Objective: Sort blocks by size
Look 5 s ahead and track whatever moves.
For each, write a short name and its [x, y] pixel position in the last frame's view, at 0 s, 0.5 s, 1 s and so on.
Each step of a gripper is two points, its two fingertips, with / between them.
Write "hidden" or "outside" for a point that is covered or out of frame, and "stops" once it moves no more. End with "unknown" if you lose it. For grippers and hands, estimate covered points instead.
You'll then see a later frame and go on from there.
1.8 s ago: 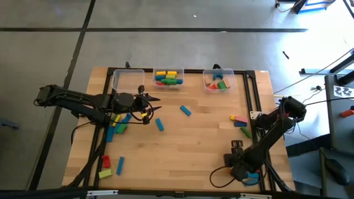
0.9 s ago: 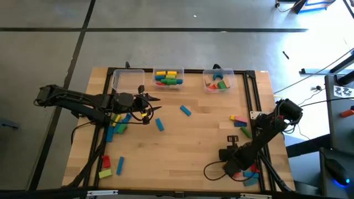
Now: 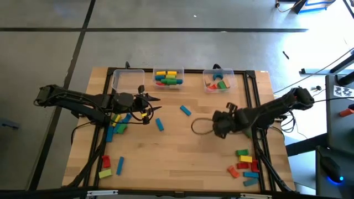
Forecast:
robot's right gripper: [219, 119]/[220, 118] [224, 96]/[225, 94] [221, 77]/[222, 76] [212, 78]/[213, 78] [210, 80]/[214, 77] [215, 90]/[219, 86] [222, 130]/[225, 126] [226, 149]/[231, 144] [227, 169]/[234, 161] stops

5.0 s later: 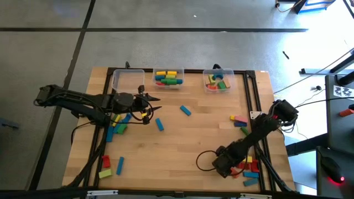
orange arch block: [233, 172] [233, 171] [229, 167] [224, 162] [224, 162] [225, 163] [223, 158] [221, 133] hidden [215, 85] [213, 86]
robot's right gripper: [228, 171]/[235, 164] [229, 169]/[232, 165] [224, 164]/[227, 160] [217, 159]/[223, 153] [220, 162]/[227, 156] [221, 160]/[225, 156] [221, 159]/[224, 156] [216, 129]/[220, 126] [215, 89]/[219, 86] [215, 80]/[220, 78] [218, 89]/[225, 84]

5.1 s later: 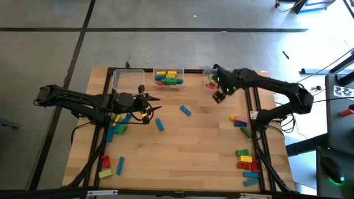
robot's right gripper: [218, 97]/[226, 91] [222, 129]/[228, 121] [230, 145]/[240, 141] [233, 152]/[243, 150] [233, 153]/[243, 151] [236, 154]/[240, 153] [238, 156]/[241, 156] [238, 155]/[239, 154] [223, 146]/[224, 145] [216, 131]/[216, 130] [210, 117]/[210, 116]

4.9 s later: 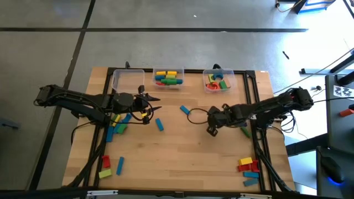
robot's right gripper: [212, 121]/[213, 120] [205, 103]/[206, 102] [209, 89]/[210, 88] [213, 79]/[214, 78] [216, 79]/[218, 78] [215, 80]/[218, 79] [214, 82]/[220, 79] [218, 115]/[222, 110] [226, 142]/[228, 135] [241, 159]/[242, 151] [246, 165]/[246, 157]

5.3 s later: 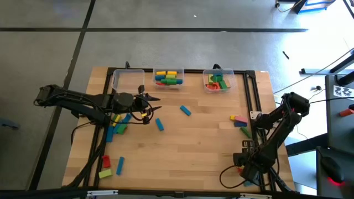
robot's right gripper: [245, 164]/[245, 156] [244, 165]/[244, 158] [244, 161]/[244, 157] [230, 146]/[232, 142] [220, 121]/[223, 117] [221, 88]/[225, 85] [218, 74]/[222, 72] [217, 77]/[224, 73] [216, 94]/[223, 88] [227, 134]/[231, 126] [233, 152]/[241, 147]

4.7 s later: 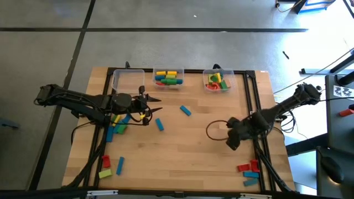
robot's right gripper: [230, 142]/[237, 135] [236, 166]/[245, 162] [233, 173]/[244, 171] [235, 170]/[243, 167] [238, 169]/[239, 168] [228, 159]/[229, 158] [217, 126]/[218, 125] [219, 95]/[220, 94] [219, 81]/[220, 80] [222, 76]/[223, 76] [221, 76]/[225, 74]

